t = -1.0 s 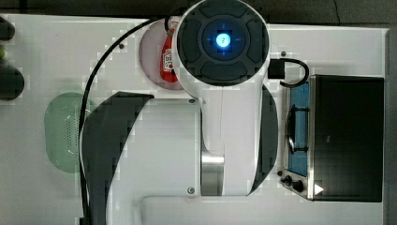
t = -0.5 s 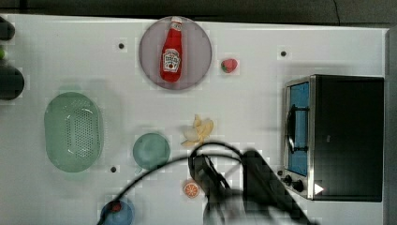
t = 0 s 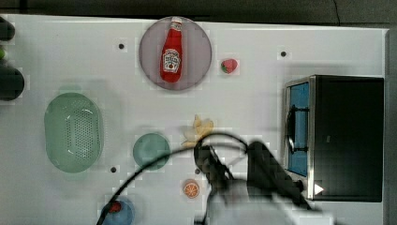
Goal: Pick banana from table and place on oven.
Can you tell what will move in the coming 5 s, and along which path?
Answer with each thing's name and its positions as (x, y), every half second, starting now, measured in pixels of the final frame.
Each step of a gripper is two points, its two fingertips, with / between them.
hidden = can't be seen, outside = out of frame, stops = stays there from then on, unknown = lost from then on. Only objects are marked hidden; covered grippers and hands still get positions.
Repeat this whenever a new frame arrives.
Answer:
peeled yellow toy banana: (198, 131) (198, 131) hidden (197, 130) (195, 127) (193, 125) hidden hidden (184, 132) stops
gripper: (240, 201)/(211, 159) (223, 152)/(202, 124) (211, 148)/(191, 126) (204, 148)/(187, 129) (195, 153)/(183, 141) (191, 147)/(185, 140) (196, 128)/(188, 120) (215, 130)/(205, 117) (279, 131)/(270, 117) (344, 146)/(333, 134) (375, 160)/(362, 152)

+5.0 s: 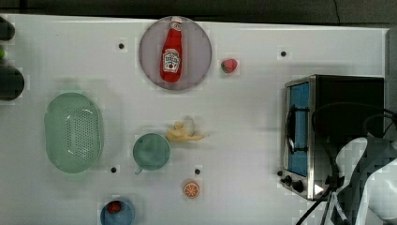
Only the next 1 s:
gripper: (376, 162)/(363, 152) (380, 159)/(351, 141) (379, 155)/(345, 138)

